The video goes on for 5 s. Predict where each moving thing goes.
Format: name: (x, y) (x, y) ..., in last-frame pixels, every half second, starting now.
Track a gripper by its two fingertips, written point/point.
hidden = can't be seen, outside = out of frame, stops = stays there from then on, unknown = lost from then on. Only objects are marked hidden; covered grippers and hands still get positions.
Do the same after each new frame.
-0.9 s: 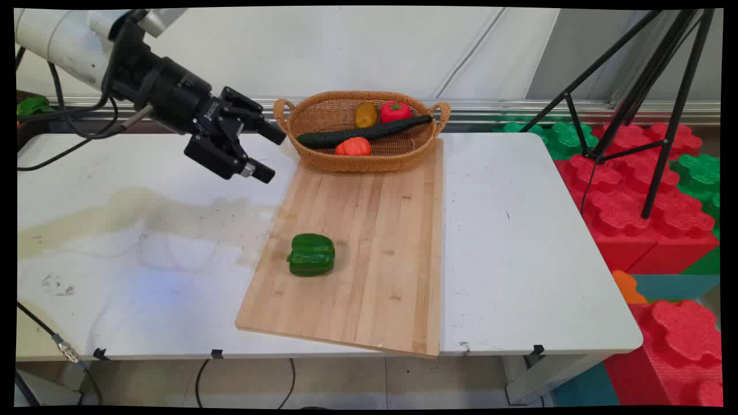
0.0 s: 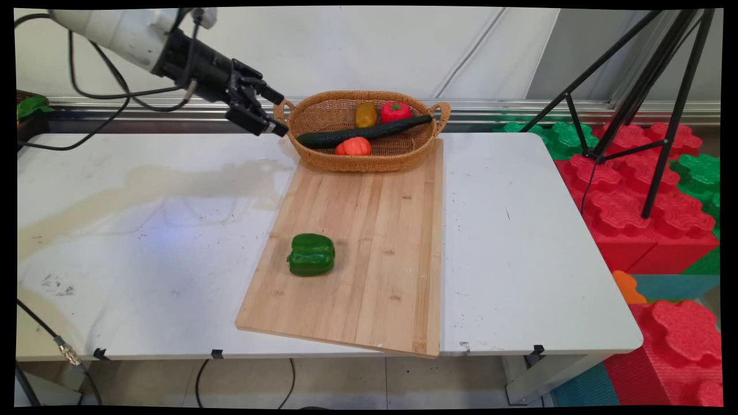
long dark green cucumber: (363, 133) (363, 133) (363, 133) (363, 133) (363, 133) (365, 132) (367, 125) (359, 110) (354, 95) (347, 113) (347, 150)
black two-finger gripper: (285, 133)/(281, 100) (303, 126)/(296, 95) (316, 130)/(310, 100) (321, 141)/(321, 112) (329, 147)/(328, 122) (334, 146)/(333, 129) (335, 138)/(335, 123) (327, 126)/(327, 110) (318, 118)/(316, 100) (307, 137)/(306, 119) (307, 173)/(306, 153)

